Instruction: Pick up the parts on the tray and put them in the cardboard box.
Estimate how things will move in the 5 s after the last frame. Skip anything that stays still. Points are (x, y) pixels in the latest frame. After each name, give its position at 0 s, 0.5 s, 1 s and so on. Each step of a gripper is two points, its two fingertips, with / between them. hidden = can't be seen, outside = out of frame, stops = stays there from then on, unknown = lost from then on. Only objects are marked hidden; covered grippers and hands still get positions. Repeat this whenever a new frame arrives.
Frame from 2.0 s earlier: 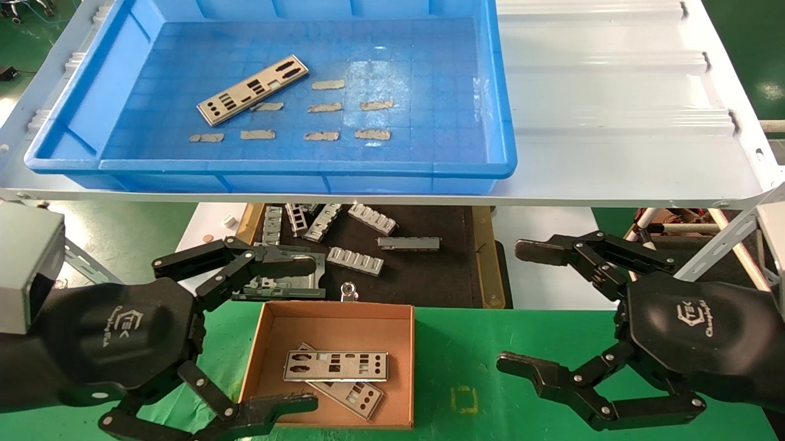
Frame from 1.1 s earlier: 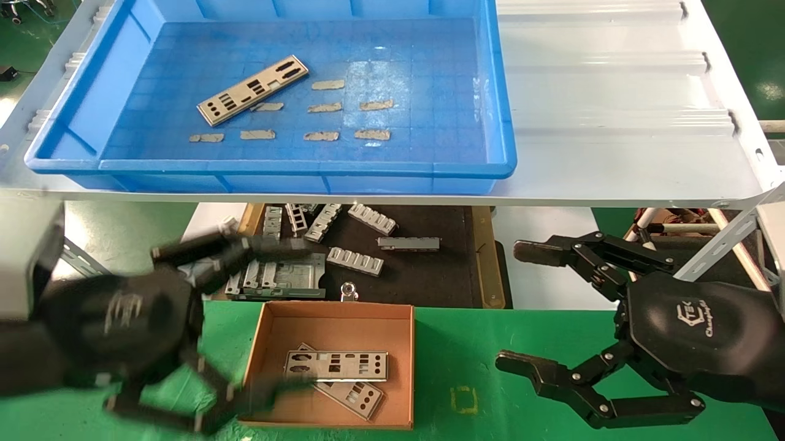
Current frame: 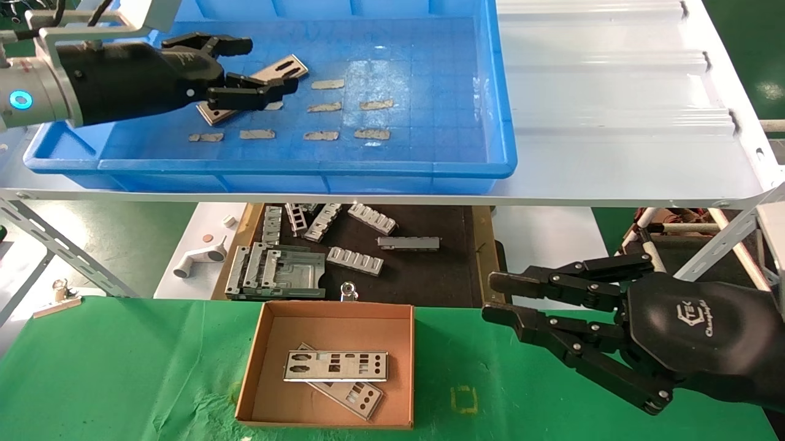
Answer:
metal I/O shield plate: (253, 89) (253, 89) (253, 89) (253, 89) (252, 88) (250, 86) (262, 116) (273, 147) (288, 233) (324, 343) (336, 358)
robot's left gripper: (291, 81)/(256, 47) (288, 83)/(252, 51) (291, 93)/(256, 61) (289, 90)/(258, 63) (283, 80)/(264, 63) (278, 65)/(264, 53) (283, 23)/(270, 7) (292, 52)/(283, 25) (323, 239)/(323, 206) (349, 339)/(350, 315) (359, 362)/(359, 340)
robot's right gripper: (512, 332)/(517, 291) (511, 316)/(512, 305) stops

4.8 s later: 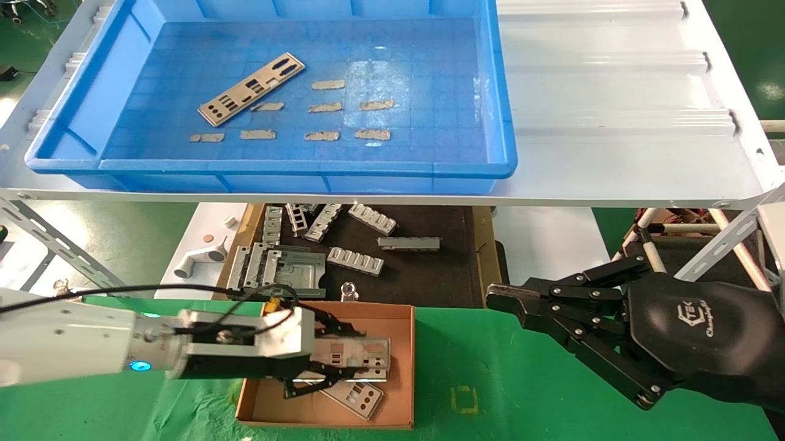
robot's left gripper: (358, 356)/(358, 334) (357, 364)/(357, 342) (357, 368)/(355, 332) (361, 362)/(355, 306) (355, 351)/(347, 283) (340, 352)/(332, 270) (314, 381)/(314, 275) (309, 389)/(311, 278) (311, 385)/(312, 276) stops
robot's right gripper: (511, 313)/(512, 307) (511, 313)/(512, 307) (511, 313)/(512, 307) (511, 317)/(513, 304) (512, 336)/(518, 289) (521, 365)/(532, 270) (530, 380)/(541, 263) stops

